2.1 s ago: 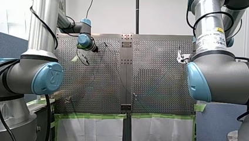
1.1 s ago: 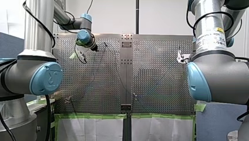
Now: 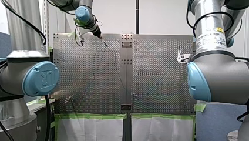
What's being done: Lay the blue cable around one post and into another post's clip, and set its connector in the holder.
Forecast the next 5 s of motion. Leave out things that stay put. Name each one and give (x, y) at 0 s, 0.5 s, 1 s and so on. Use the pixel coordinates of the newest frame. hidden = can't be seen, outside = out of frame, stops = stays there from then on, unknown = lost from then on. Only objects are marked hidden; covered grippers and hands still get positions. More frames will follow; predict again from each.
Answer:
robot's left gripper: (99, 34) (99, 38) (97, 41) (95, 40) (96, 38) (96, 38) (97, 37) (102, 41) (110, 59) (106, 72) (99, 86)

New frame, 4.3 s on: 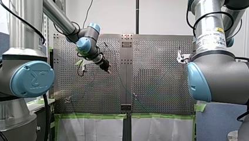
robot's left gripper: (108, 68) (102, 81) (97, 90) (96, 93) (100, 86) (99, 82) (96, 81) stops

